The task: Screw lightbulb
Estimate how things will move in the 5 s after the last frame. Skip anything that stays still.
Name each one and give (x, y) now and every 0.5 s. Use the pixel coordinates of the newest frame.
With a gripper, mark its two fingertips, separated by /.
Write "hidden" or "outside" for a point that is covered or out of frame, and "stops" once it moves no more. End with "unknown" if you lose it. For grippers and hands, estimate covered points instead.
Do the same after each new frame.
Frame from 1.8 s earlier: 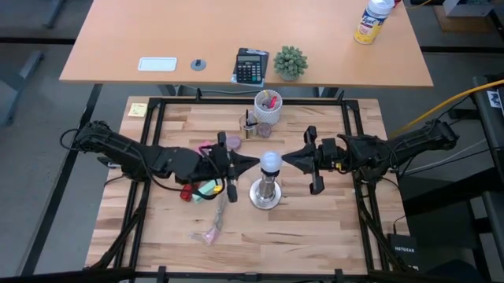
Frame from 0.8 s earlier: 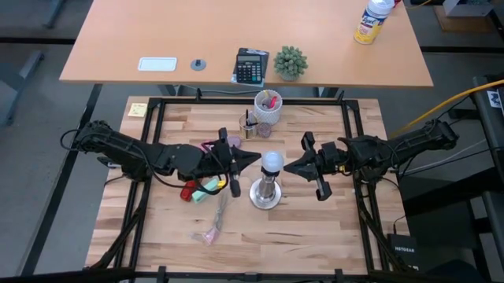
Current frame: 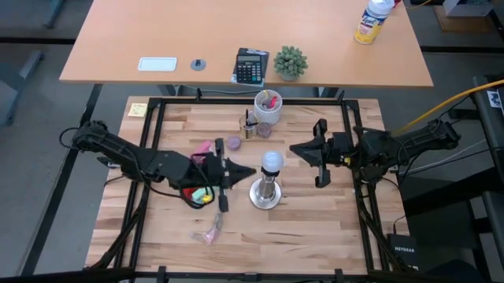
robot's left gripper: (257, 171)/(257, 171) (265, 173)/(265, 173) (264, 168)/(264, 168) (262, 161)/(262, 161) (256, 155)/(256, 155) (259, 174)/(259, 174) (265, 172)/(265, 173) (263, 168)/(263, 168) (261, 160)/(261, 161) (256, 160)/(256, 160) (262, 178)/(262, 178)
robot's right gripper: (290, 148)/(290, 147) (282, 154)/(282, 153) (283, 160)/(282, 159) (284, 168)/(284, 167) (290, 167)/(290, 166) (286, 152)/(286, 151) (282, 155)/(282, 155) (282, 161)/(282, 160) (283, 169)/(283, 168) (289, 160)/(289, 160) (282, 152)/(282, 151)

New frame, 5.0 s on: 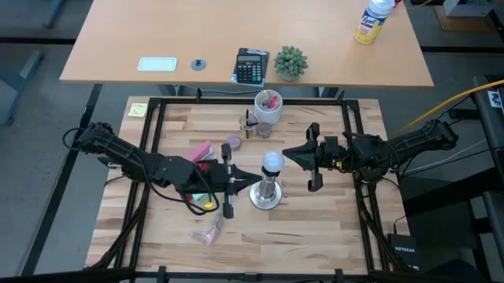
robot's left gripper: (262, 178)/(262, 178) (267, 174)/(267, 174) (265, 169)/(265, 169) (263, 162)/(263, 162) (257, 156)/(257, 156) (259, 173)/(259, 173) (263, 173)/(263, 173) (263, 171)/(263, 171) (262, 165)/(262, 165) (260, 160)/(260, 160) (255, 167)/(255, 167)
robot's right gripper: (282, 152)/(282, 151) (281, 153)/(281, 152) (281, 160)/(281, 159) (283, 170)/(282, 169) (285, 171)/(285, 170) (285, 151)/(285, 151) (280, 155)/(280, 154) (280, 161)/(280, 160) (281, 167)/(281, 166) (282, 171)/(282, 171) (288, 155)/(288, 155)

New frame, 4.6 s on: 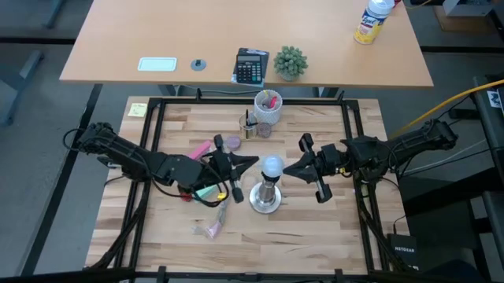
robot's left gripper: (257, 159)/(257, 159) (258, 174)/(258, 174) (264, 176)/(264, 176) (262, 167)/(262, 168) (257, 154)/(257, 154) (257, 170)/(257, 171) (263, 177)/(263, 177) (264, 171)/(264, 172) (262, 165)/(262, 165) (260, 157)/(260, 157) (256, 169)/(256, 169)
robot's right gripper: (283, 170)/(283, 169) (286, 151)/(286, 150) (281, 154)/(281, 153) (282, 162)/(282, 161) (284, 170)/(284, 169) (290, 152)/(290, 151) (281, 154)/(281, 153) (281, 160)/(281, 160) (281, 165)/(281, 164) (283, 173)/(283, 172) (290, 153)/(290, 152)

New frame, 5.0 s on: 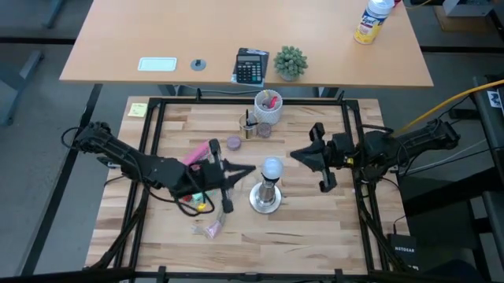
lamp cord with plug in pink plastic wrap: (216, 221) (216, 221) (216, 221) (220, 214) (224, 209) (225, 206) stops
robot's left gripper: (256, 169)/(256, 169) (263, 178)/(263, 179) (262, 172)/(262, 172) (261, 167)/(261, 167) (260, 163)/(260, 163) (253, 157)/(253, 157) (256, 181)/(256, 181) (260, 183)/(260, 184) (261, 176)/(261, 176) (261, 172)/(261, 172) (261, 163)/(261, 164)
robot's right gripper: (290, 153)/(290, 152) (279, 155)/(279, 155) (279, 162)/(279, 161) (280, 169)/(280, 169) (280, 176)/(280, 176) (287, 171)/(287, 171) (283, 159)/(283, 159) (279, 163)/(279, 163) (280, 167)/(280, 167) (282, 168)/(282, 167) (284, 175)/(284, 175)

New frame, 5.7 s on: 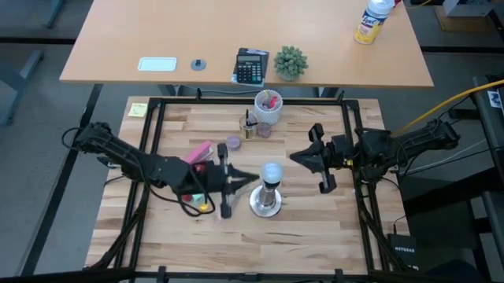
robot's left gripper: (259, 178)/(259, 179) (266, 182)/(266, 182) (265, 178)/(265, 178) (264, 176)/(264, 176) (261, 183)/(261, 183) (262, 182)/(262, 182) (263, 178)/(263, 179) (262, 174)/(262, 174) (260, 175)/(260, 175) (251, 175)/(251, 175) (253, 165)/(254, 165)
robot's right gripper: (290, 157)/(289, 156) (281, 162)/(281, 162) (282, 170)/(282, 169) (283, 177)/(282, 176) (294, 169)/(294, 169) (280, 164)/(280, 163) (280, 166)/(280, 165) (282, 174)/(282, 173) (285, 179)/(285, 178) (305, 170)/(305, 169) (295, 176)/(295, 175)

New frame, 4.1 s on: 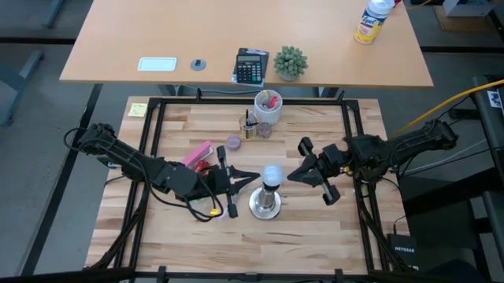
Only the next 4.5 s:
robot's left gripper: (259, 176)/(259, 176) (251, 175)/(251, 175) (254, 163)/(254, 163) (257, 167)/(257, 167) (258, 174)/(258, 174) (257, 179)/(257, 179) (257, 162)/(258, 162) (258, 171)/(258, 172) (256, 180)/(256, 181) (259, 162)/(259, 162)
robot's right gripper: (288, 179)/(288, 178) (307, 169)/(307, 168) (290, 178)/(289, 178) (282, 173)/(282, 172) (280, 166)/(279, 165) (279, 159)/(279, 158) (288, 171)/(287, 171) (281, 168)/(281, 167) (285, 158)/(284, 157) (286, 177)/(285, 176)

